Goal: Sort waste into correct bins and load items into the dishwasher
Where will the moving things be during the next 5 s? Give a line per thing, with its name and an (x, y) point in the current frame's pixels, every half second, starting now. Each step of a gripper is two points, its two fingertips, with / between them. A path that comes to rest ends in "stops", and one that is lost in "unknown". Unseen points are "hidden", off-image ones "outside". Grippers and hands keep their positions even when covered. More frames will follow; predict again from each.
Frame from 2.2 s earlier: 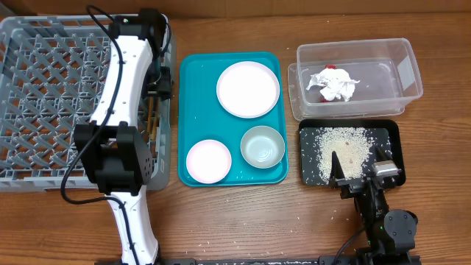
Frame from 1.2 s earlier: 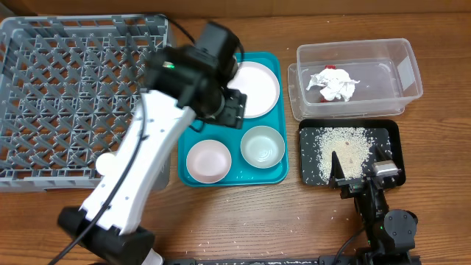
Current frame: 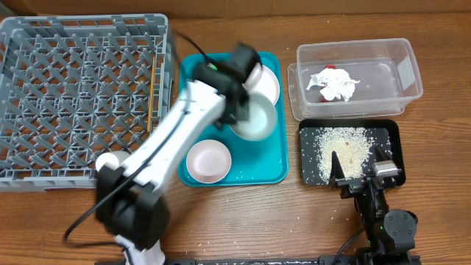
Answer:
grey bowl: (253, 117) (178, 96) hidden (118, 87) (127, 90) (119, 92) (117, 93) (116, 93) (126, 101) (138, 111) hidden
robot's left gripper: (221, 113)/(221, 113) (109, 88)/(109, 88) (90, 80)/(90, 80) (103, 83)/(103, 84) (112, 84)/(112, 84) (105, 86)/(105, 86) (104, 87)/(104, 88) (102, 87)/(102, 87) (110, 91)/(112, 92) (146, 93)/(167, 99) (196, 91)/(225, 91)

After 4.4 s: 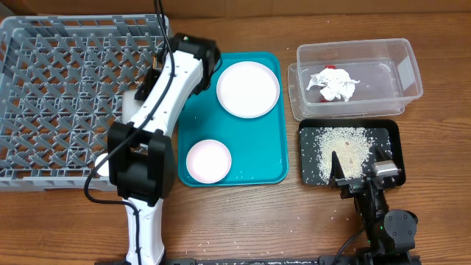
pink bowl: (208, 161) (208, 161) (208, 161) (208, 161) (208, 161) (209, 162) (221, 150) (173, 107) (81, 97) (87, 96) (100, 101)
robot's left gripper: (137, 98)/(150, 104) (192, 82)/(229, 83) (198, 131)/(223, 133) (186, 160)/(213, 161) (184, 166)/(201, 165) (179, 163)/(197, 162) (207, 162)/(207, 162) (138, 106)/(138, 106) (62, 100)/(62, 100) (78, 98)/(78, 98) (90, 102)/(94, 103)

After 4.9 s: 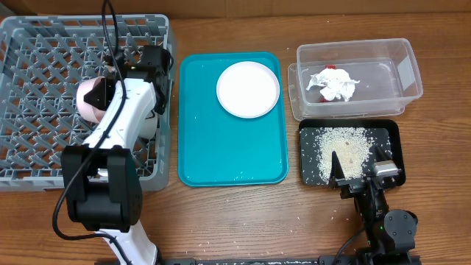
pink bowl: (95, 99) (121, 110) (123, 110) (123, 110) (123, 110) (123, 110) (123, 110) hidden hidden hidden hidden
pale pink plate: (248, 89) (248, 89) (248, 89) (246, 90) (244, 91) (242, 93) (235, 93) (210, 87) (156, 89) (106, 94) (94, 98)
robot's left gripper: (86, 100)/(89, 101) (115, 105)/(134, 112) (201, 59)/(228, 61) (220, 91)/(236, 90) (220, 104)/(232, 103) (203, 92)/(221, 90) (204, 105)/(215, 104) (206, 110)/(207, 110) (117, 86)/(117, 86) (45, 87)/(45, 87) (36, 90)/(36, 89)

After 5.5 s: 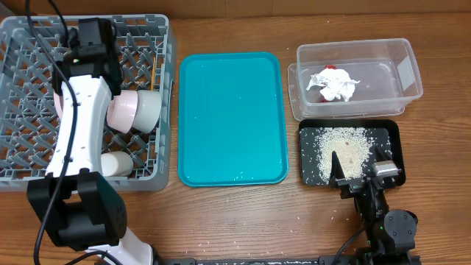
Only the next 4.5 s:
robot's left gripper: (55, 86)/(64, 87) (118, 82)/(143, 88) (144, 111)/(193, 120) (147, 104)/(196, 114) (127, 110)/(179, 125) (139, 154)/(181, 161) (151, 154)/(189, 161) stops

